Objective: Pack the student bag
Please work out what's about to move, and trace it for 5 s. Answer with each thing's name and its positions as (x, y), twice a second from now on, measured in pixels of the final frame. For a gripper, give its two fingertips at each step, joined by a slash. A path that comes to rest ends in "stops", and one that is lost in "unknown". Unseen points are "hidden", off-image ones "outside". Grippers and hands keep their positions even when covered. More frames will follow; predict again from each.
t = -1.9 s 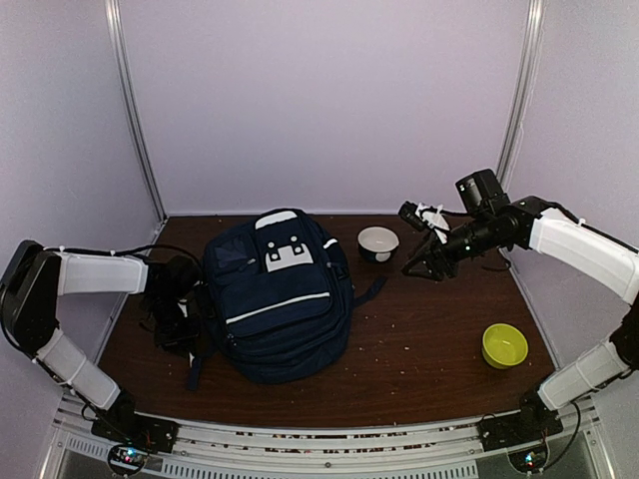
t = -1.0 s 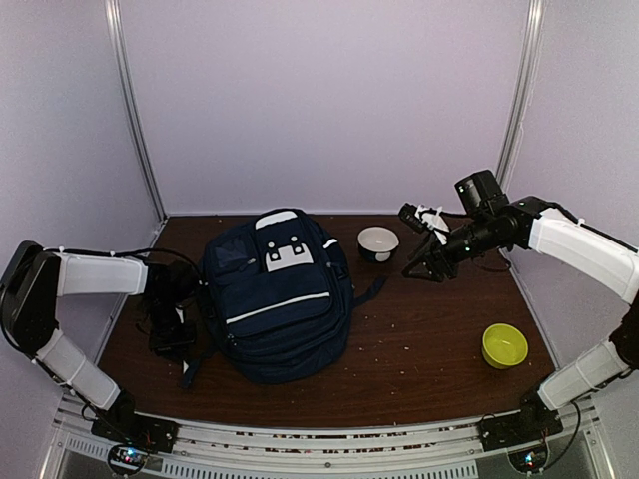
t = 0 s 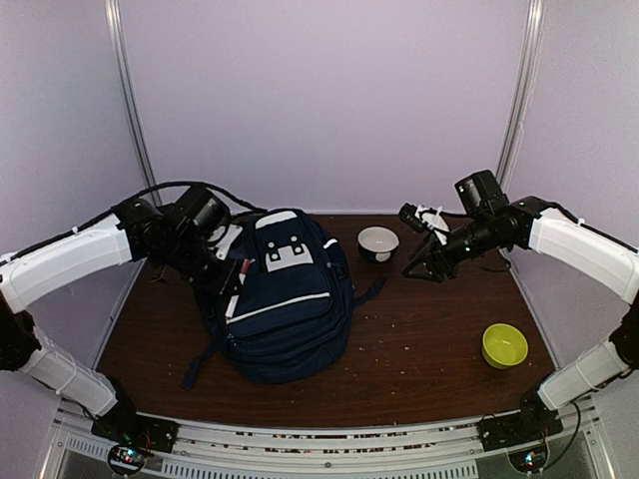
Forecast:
white marker with red cap: (238, 288) (291, 323) (289, 314) hidden hidden hidden hidden hidden hidden hidden hidden
robot's left gripper: (236, 290)/(239, 291) (297, 323)/(299, 326) (287, 317)/(288, 320) (279, 303)/(280, 306) (274, 292)/(278, 305) (274, 294)/(280, 307) (271, 311)/(277, 324) (244, 307)/(258, 323) (210, 328)/(226, 339) (219, 336)/(233, 345) (230, 341)/(233, 343)

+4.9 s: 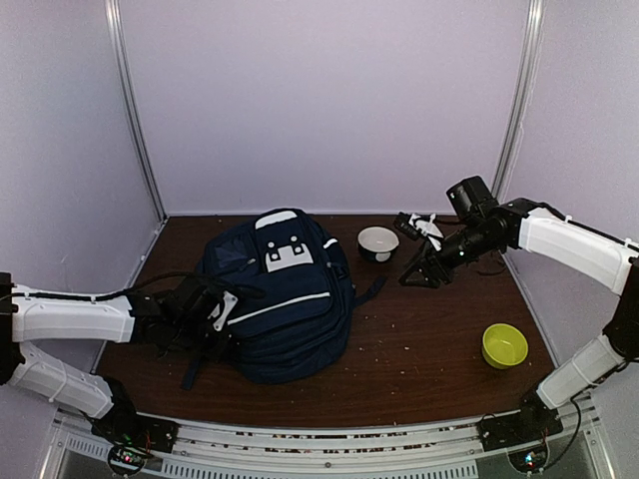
navy blue backpack: (278, 296) (278, 296) (283, 297) (292, 295) stops
robot's left gripper: (228, 339)/(234, 343) (232, 347)/(233, 347) (256, 350)/(256, 351) (286, 350)/(287, 350) (313, 352)/(319, 356) (269, 316)/(279, 323) (221, 296)/(256, 309) (230, 298)/(258, 310) (237, 300)/(262, 311) stops
robot's right gripper: (400, 282)/(405, 270) (400, 282)/(405, 269) (398, 284)/(403, 271) (389, 287)/(394, 274) (379, 303)/(385, 292) (343, 360)/(346, 345) (319, 355)/(324, 341) (317, 357)/(323, 344) (321, 354)/(327, 344) stops

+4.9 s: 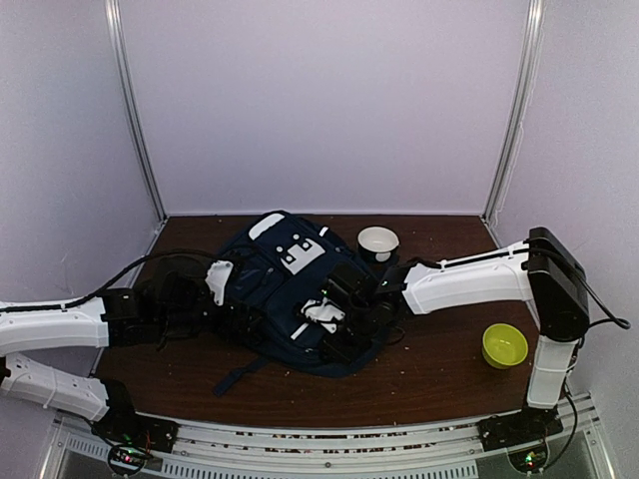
robot's left gripper: (240, 303)/(265, 315) (242, 303)/(266, 313) (254, 320)/(277, 340) (275, 326)/(293, 354) (304, 318)/(313, 343) (316, 332)/(318, 344) (313, 331)/(313, 331) (281, 332)/(281, 332) (291, 325)/(292, 328) (301, 322)/(304, 328) (303, 322)/(306, 329)
robot's right gripper: (323, 356)/(330, 346) (316, 352)/(320, 345) (321, 342)/(322, 341) (336, 342)/(336, 341) (339, 342)/(340, 341) (341, 342)/(341, 342) (358, 325)/(359, 325) (381, 296)/(381, 296) (374, 288)/(380, 281) (372, 296)/(378, 289) (374, 303)/(380, 295)

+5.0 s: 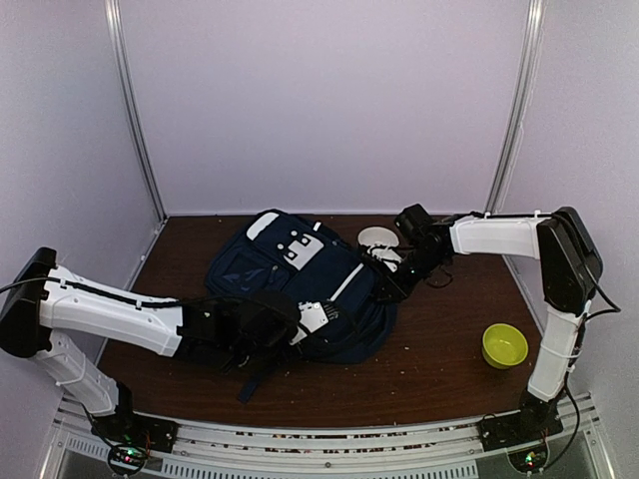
navy blue backpack: (301, 289) (301, 289) (301, 289) (301, 289) (301, 289) (300, 290) (296, 295) (291, 298) (285, 298) stops
robot's left gripper: (302, 322)/(306, 329) (309, 314)/(318, 331) (340, 306)/(351, 325) (339, 306)/(350, 321) (344, 314)/(345, 315) (342, 313)/(343, 314) (323, 324)/(323, 325) (298, 327)/(298, 328) (292, 327)/(292, 328) (259, 315)/(275, 333) (176, 231)/(219, 247)
robot's right gripper: (374, 303)/(380, 295) (377, 300)/(377, 299) (379, 296)/(380, 296) (379, 297)/(380, 297) (372, 301)/(376, 297) (372, 298)/(372, 298) (376, 289)/(377, 289) (363, 288)/(363, 287) (353, 285)/(354, 284) (370, 248)/(378, 242) (436, 186)/(464, 175)

